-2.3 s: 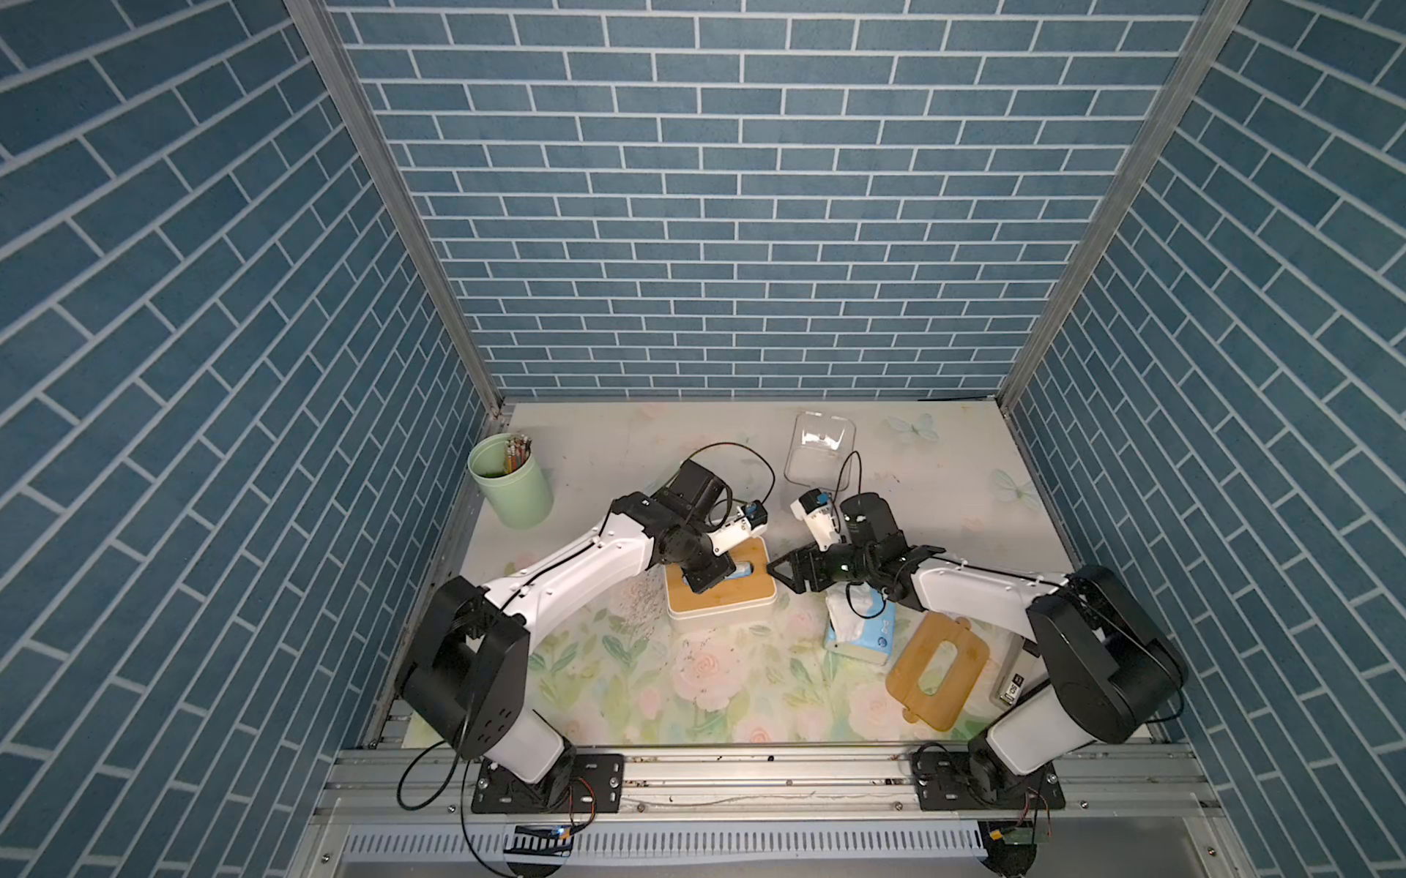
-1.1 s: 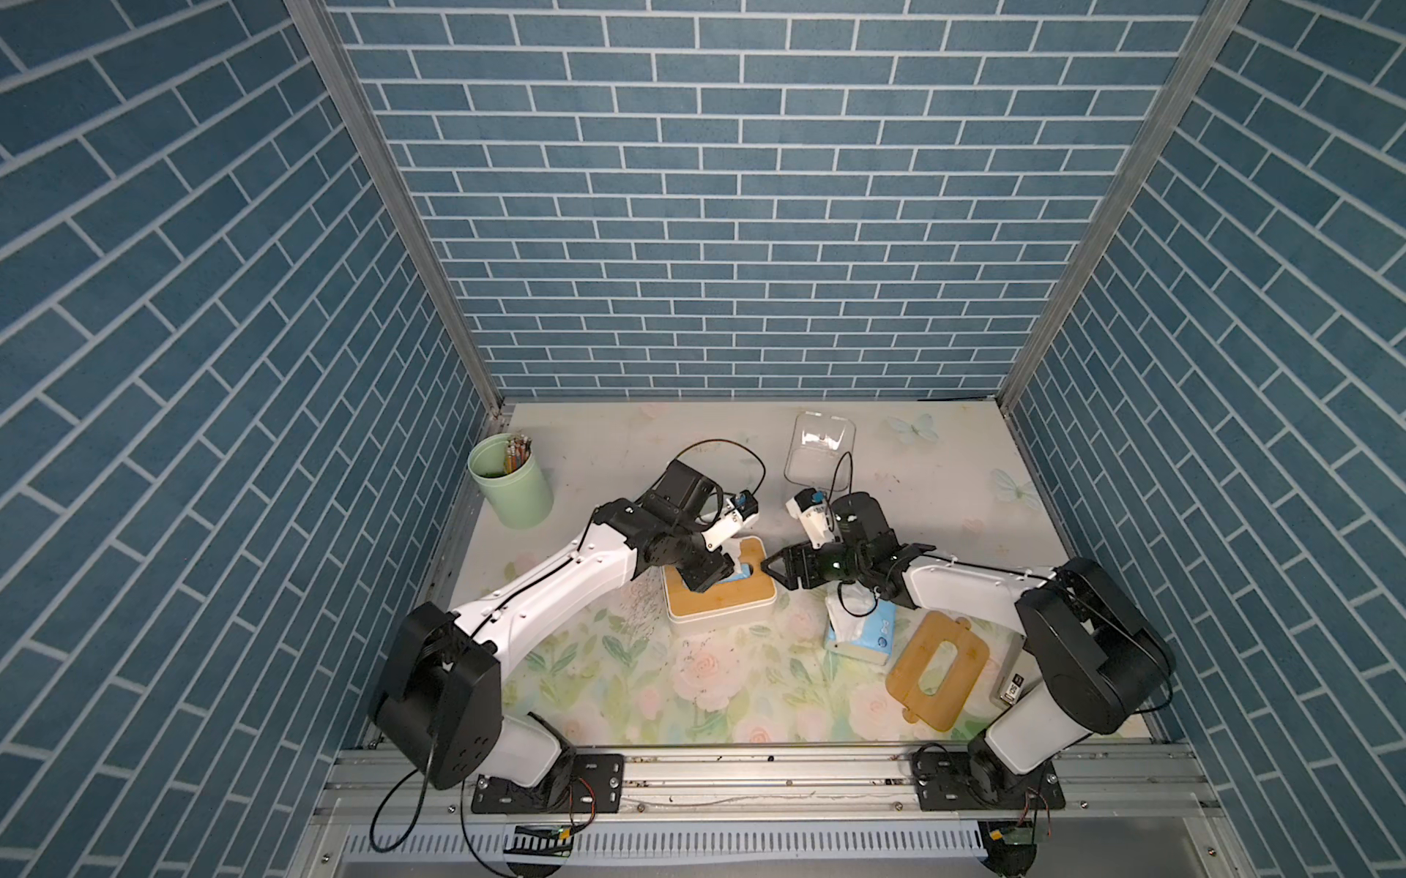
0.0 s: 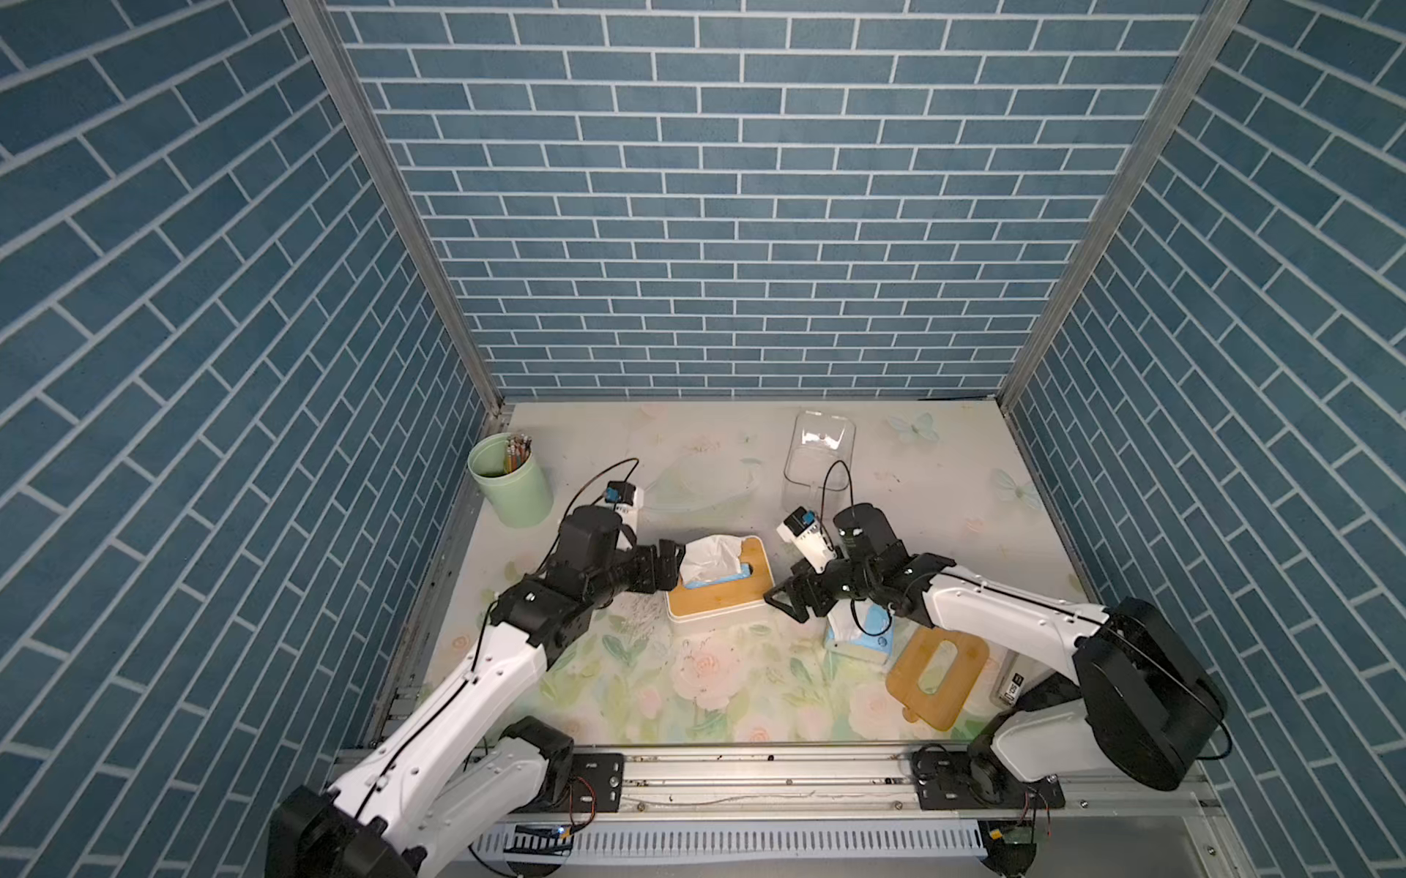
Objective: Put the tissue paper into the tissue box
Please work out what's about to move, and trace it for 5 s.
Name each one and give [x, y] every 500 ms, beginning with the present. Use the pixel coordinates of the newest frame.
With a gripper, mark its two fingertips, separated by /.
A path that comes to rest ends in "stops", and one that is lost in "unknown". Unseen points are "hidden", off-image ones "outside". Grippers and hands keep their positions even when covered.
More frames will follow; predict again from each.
white tissue box with wooden top: [721, 582] [716, 576] [715, 565] [719, 530] [724, 491] stops
clear plastic box: [817, 461] [817, 461] [817, 461] [819, 461] [820, 462] [816, 463] [822, 464] [841, 467] [804, 511] [758, 562] [741, 579]
robot's left gripper: [636, 546]/[684, 549] [649, 615]/[696, 615] [661, 620]/[694, 624] [665, 563]/[693, 565] [679, 511]/[711, 514] [686, 504]/[729, 509] [688, 507]/[731, 513] [684, 514]/[728, 520] [636, 487]/[692, 488] [553, 475]/[609, 460] [561, 489]/[615, 474]
robot's right gripper: [765, 599]/[791, 573] [756, 617]/[782, 589] [744, 604]/[772, 581] [734, 559]/[764, 542] [741, 522]/[775, 509] [832, 450]/[872, 447] [838, 456]/[860, 455] [863, 455]/[865, 455] [853, 422]/[854, 421] [767, 512]/[768, 511] [737, 563]/[737, 562]

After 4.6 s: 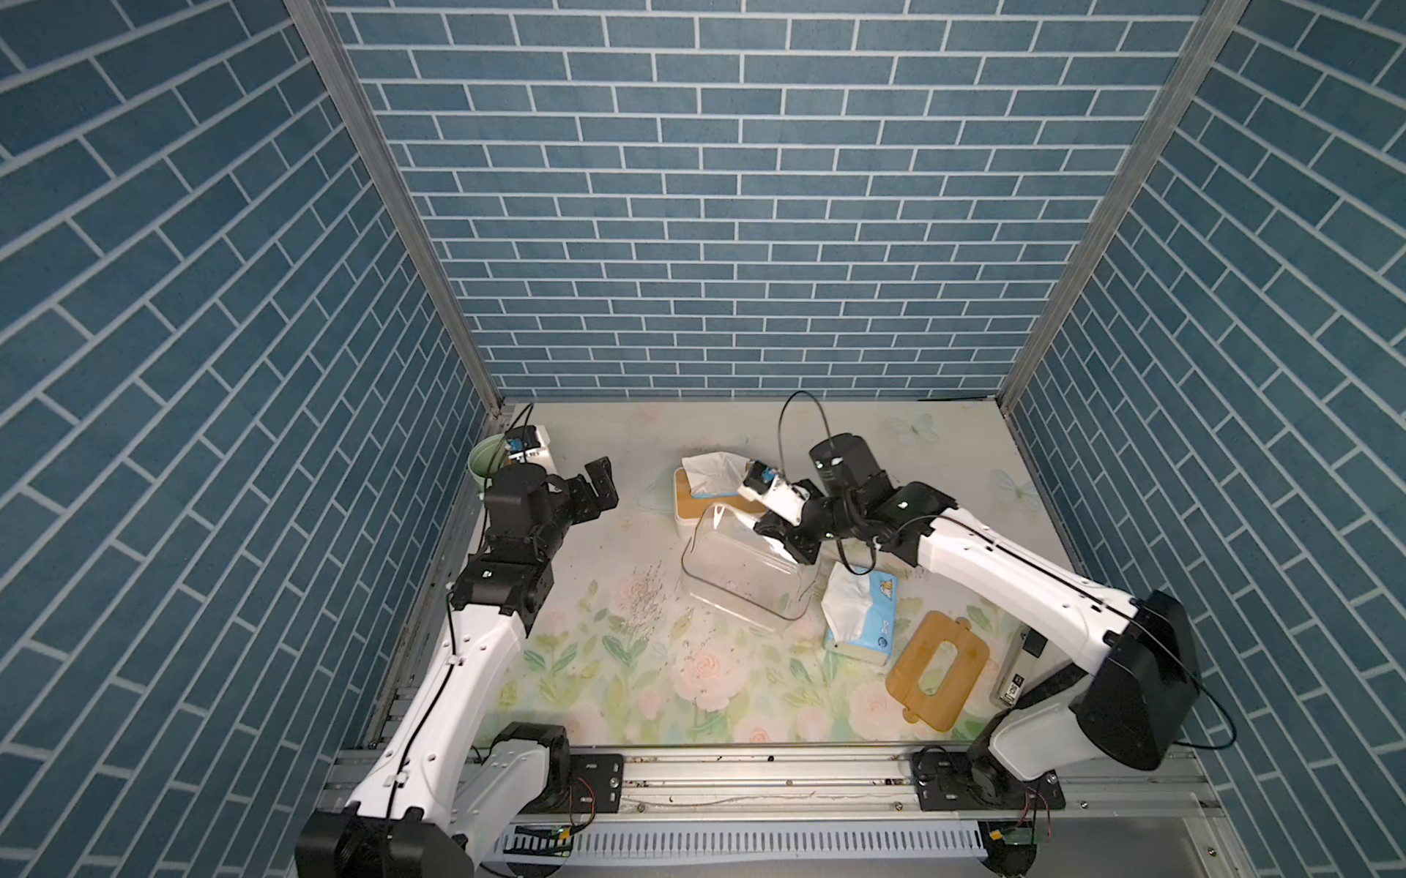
blue tissue pack: [861, 612] [861, 612] [861, 612] [861, 612] [861, 612] [861, 612] [858, 611] [851, 598] [849, 575] [848, 562] [848, 562]
robot's left gripper: [553, 477]/[608, 461] [562, 489]/[615, 474] [574, 491]/[626, 479] [608, 527]/[654, 516] [663, 552]/[709, 551] [653, 543]/[702, 542] [650, 537]/[700, 536] [649, 535]/[699, 534] [649, 537]/[698, 535] [648, 533]/[698, 532] [651, 524]/[701, 524]
robot's right gripper: [757, 528]/[758, 526] [735, 563]/[735, 562] [730, 548]/[730, 539] [746, 547]/[752, 520] [844, 540]/[879, 526] [883, 579]/[915, 580] [883, 598]/[911, 604] [867, 590]/[875, 592] [870, 553]/[871, 553] [874, 532]/[900, 533] [870, 581]/[896, 589]

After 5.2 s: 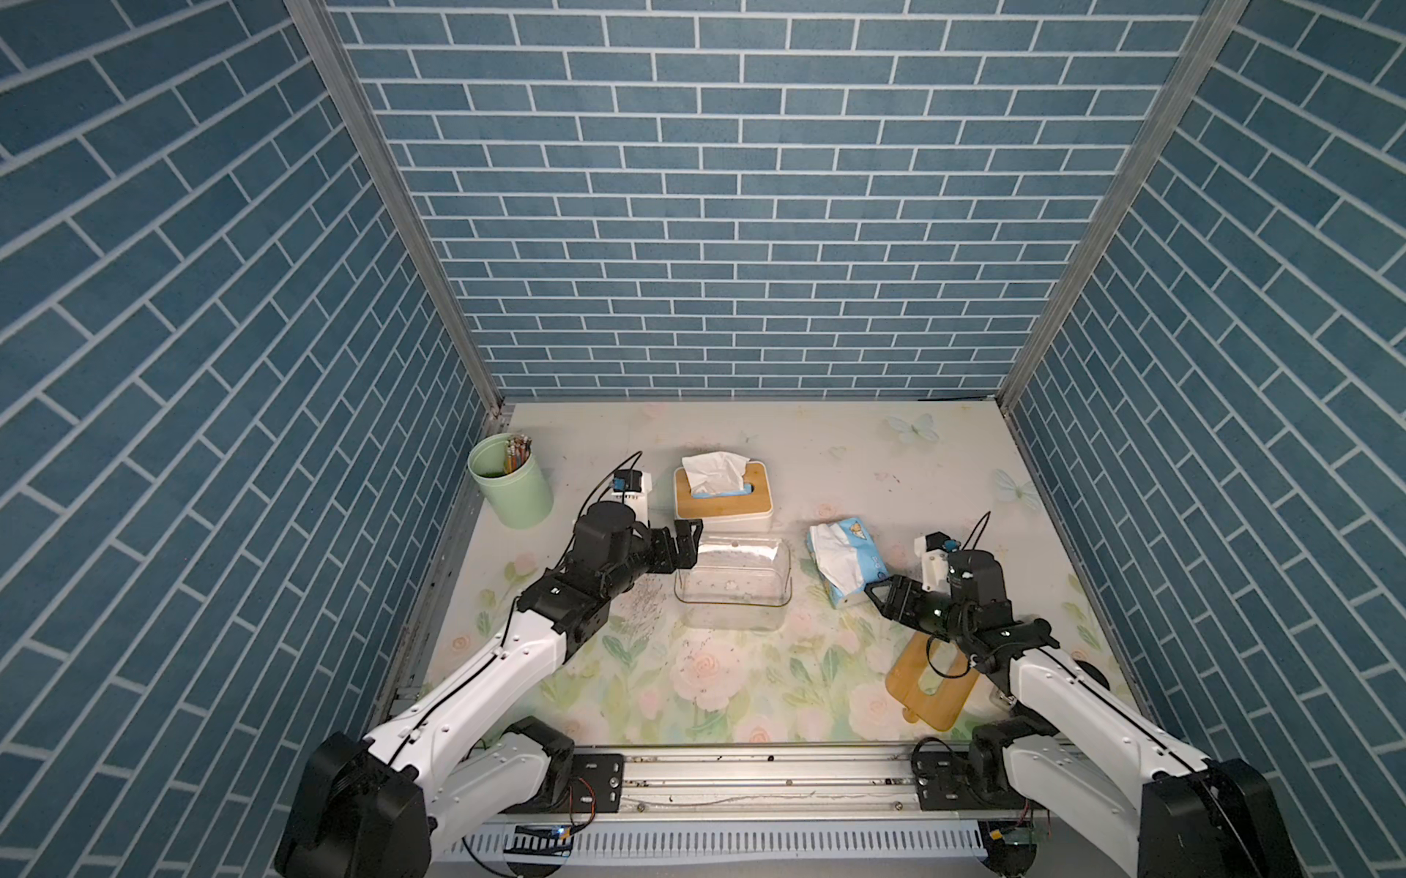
blue tissue pack: [848, 562] [833, 547] [828, 540] [828, 538] [830, 536] [837, 525] [834, 518] [805, 518] [753, 538] [732, 551] [732, 553]
robot's left gripper: [651, 524]/[701, 524] [651, 524]/[701, 524] [653, 525]/[703, 525] [655, 518]/[704, 519] [649, 509]/[700, 509] [646, 506]/[698, 505] [645, 503]/[697, 499] [639, 491]/[691, 485] [621, 489]/[676, 479] stops
robot's right gripper: [866, 588]/[888, 597] [860, 548]/[874, 558] [852, 531]/[865, 541] [858, 527]/[859, 528] [862, 524]/[863, 524] [873, 510]/[874, 511] [877, 495]/[877, 495] [852, 489]/[852, 490] [790, 514]/[791, 515] [769, 528]/[770, 529] [770, 533]/[770, 534]

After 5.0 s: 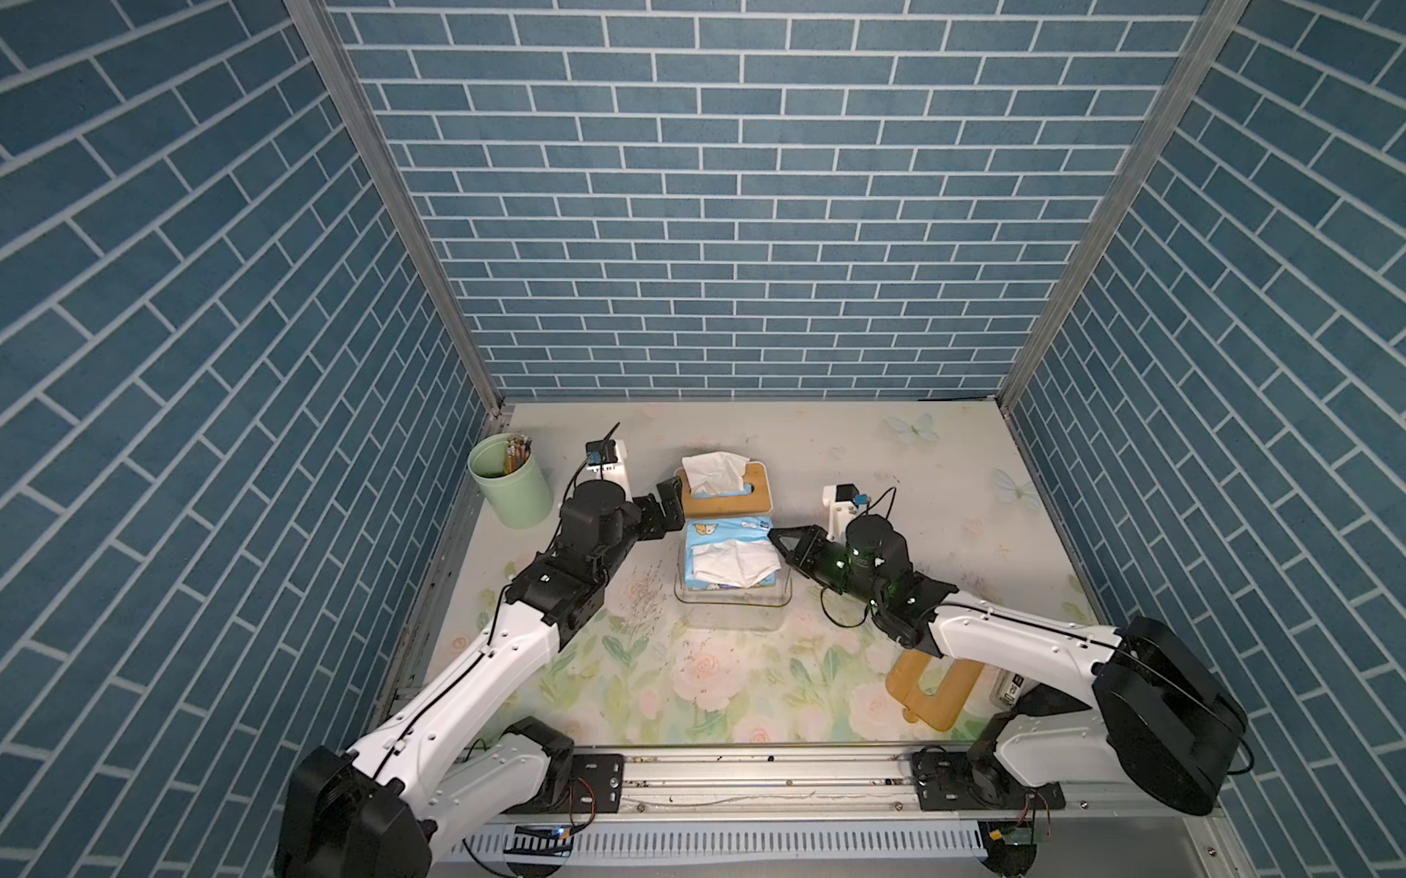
robot's left gripper: [624, 487]/[679, 480] [621, 488]/[677, 482] [623, 488]/[678, 482] [623, 487]/[679, 482] [626, 487]/[681, 483] [627, 488]/[682, 484] [629, 488]/[684, 484] [658, 491]/[709, 493] [673, 485]/[724, 489] stops
robot's right gripper: [770, 533]/[770, 534] [773, 535]/[773, 536] [774, 541]/[775, 541] [771, 543]/[771, 543] [767, 546]/[767, 546] [765, 548]/[767, 549] [759, 535]/[769, 539] [821, 513]/[847, 515] [885, 579]/[926, 586] [885, 612]/[938, 627] [896, 624]/[948, 644]

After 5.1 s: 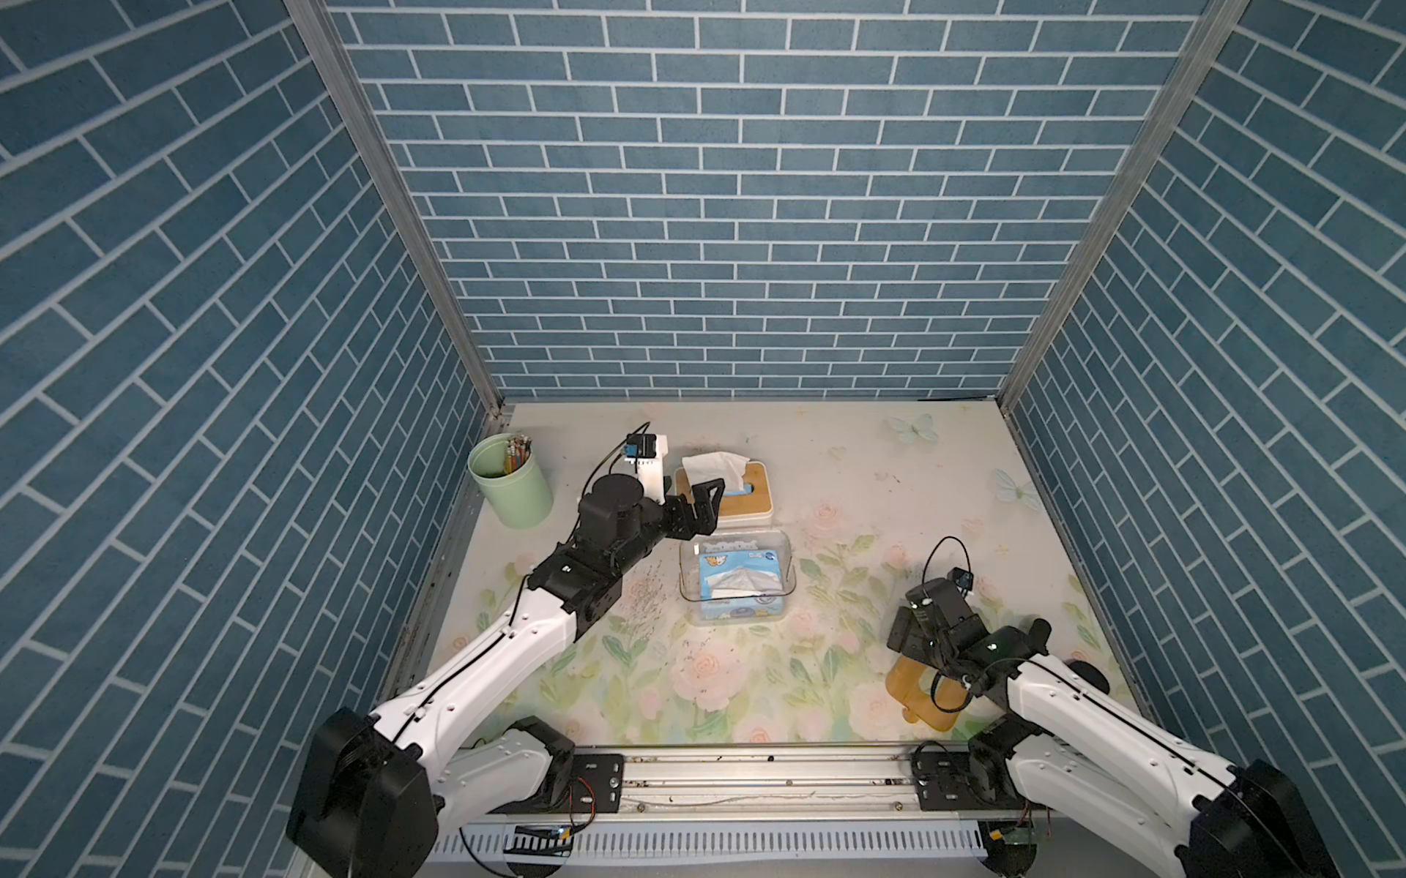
slotted wooden lid: [936, 669] [918, 652] [902, 639] [885, 626] [877, 617] [867, 589] [852, 568] [834, 553] [812, 538] [766, 492] [748, 469]
robot's left gripper: [672, 479]/[723, 483] [672, 481]/[723, 485] [673, 482]/[724, 487] [675, 484]/[725, 489] [675, 484]/[725, 489] [692, 487]/[739, 490] [763, 492]/[797, 495] [789, 506]/[817, 507] [807, 515]/[811, 515] [748, 477]/[751, 476] [709, 452]/[710, 450]
robot's right gripper: [898, 626]/[949, 647] [876, 610]/[914, 623] [837, 595]/[877, 591] [841, 613]/[874, 606] [843, 610]/[864, 604] [840, 587]/[861, 580] [827, 558]/[846, 547] [806, 554]/[823, 540] [799, 556]/[815, 542] [821, 525]/[860, 511] [796, 497]/[811, 497]

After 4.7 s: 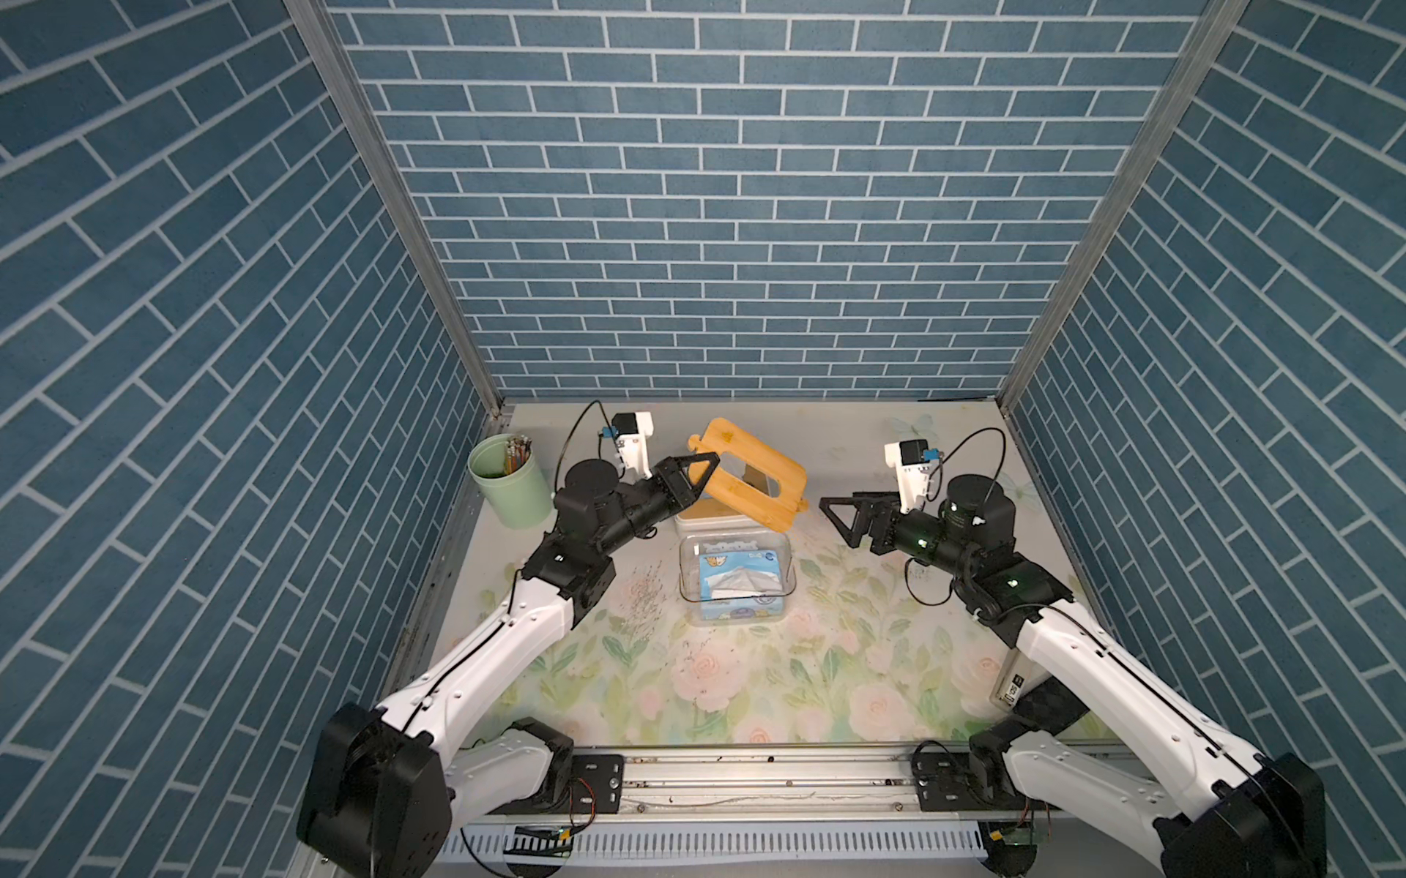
slotted wooden lid: [747, 474] [749, 465] [758, 473] [767, 503] [754, 537] [740, 548] [732, 551] stops
robot's left gripper: [715, 459]/[717, 457] [707, 452]/[708, 450] [705, 462]/[705, 460] [664, 506]/[689, 491] [632, 524]/[670, 514] [633, 534]/[671, 524] [632, 532]/[670, 522] [636, 531]/[674, 522] stops
robot's right gripper: [822, 501]/[852, 497] [793, 491]/[799, 491] [799, 479]/[798, 479] [821, 494]/[821, 495] [795, 532]/[796, 533] [771, 535]/[772, 536] [768, 535]/[769, 536] stops

